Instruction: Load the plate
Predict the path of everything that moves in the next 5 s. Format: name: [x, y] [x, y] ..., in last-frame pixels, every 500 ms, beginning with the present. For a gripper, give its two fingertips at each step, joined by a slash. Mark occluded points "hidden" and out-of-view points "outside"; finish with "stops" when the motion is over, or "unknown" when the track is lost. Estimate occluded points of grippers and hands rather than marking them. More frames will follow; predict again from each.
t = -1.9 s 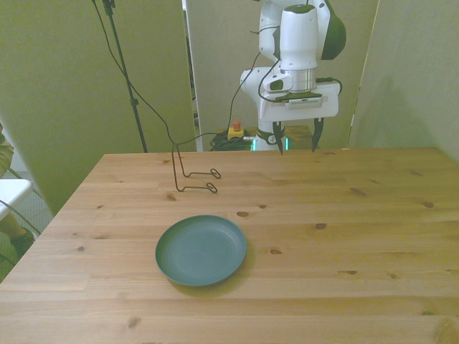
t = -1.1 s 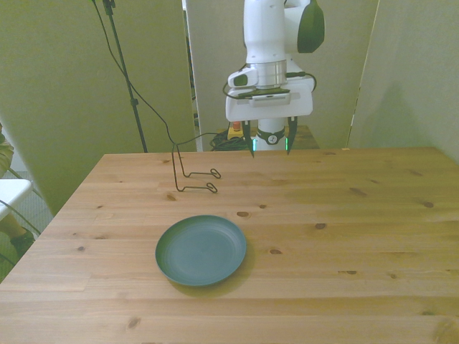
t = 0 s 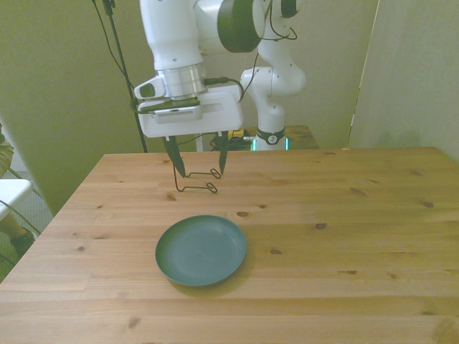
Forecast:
teal plate: [201, 250] [201, 250] [201, 250] [201, 250] [201, 250] [202, 250] [208, 251] [212, 253] [200, 249] [179, 219] [195, 201]
robot gripper: [184, 177]/[222, 175] [144, 208]/[181, 207] [149, 226]/[186, 223] [154, 244]/[190, 239] [158, 255]/[191, 250] [160, 256]/[187, 252] [164, 256]/[180, 255] [169, 256]/[174, 256] [156, 246]/[159, 246] [133, 208]/[136, 209] [154, 188]/[157, 189]

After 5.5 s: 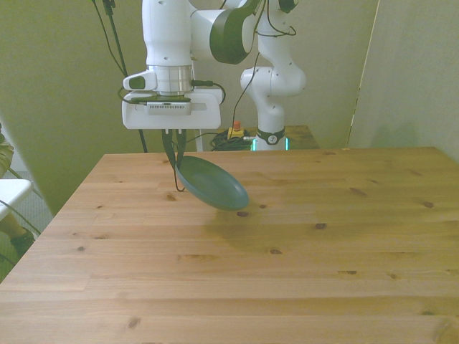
teal plate: [212, 183] [216, 168] [222, 162] [216, 158] [211, 154] [206, 150] [203, 147] [199, 144] [197, 145] [194, 148] [193, 150]
robot gripper: [175, 169]/[179, 169] [184, 149]/[186, 149] [191, 143]/[194, 143] [189, 137]/[192, 137] [186, 131]/[189, 131] [183, 125]/[186, 125] [182, 120]/[186, 120] [181, 115]/[185, 115] [181, 114]/[185, 115] [180, 116]/[184, 117] [179, 118]/[183, 119]

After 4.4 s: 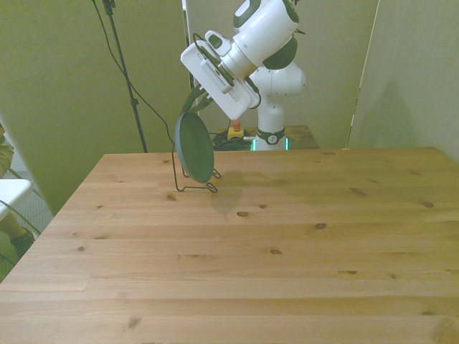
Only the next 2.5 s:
teal plate: [194, 148] [193, 150] [190, 153] stops
robot gripper: [180, 115]/[184, 117] [180, 118]/[183, 119] [177, 120]/[181, 121] [179, 122]/[183, 124] [180, 121]/[184, 124] [176, 117]/[186, 126]

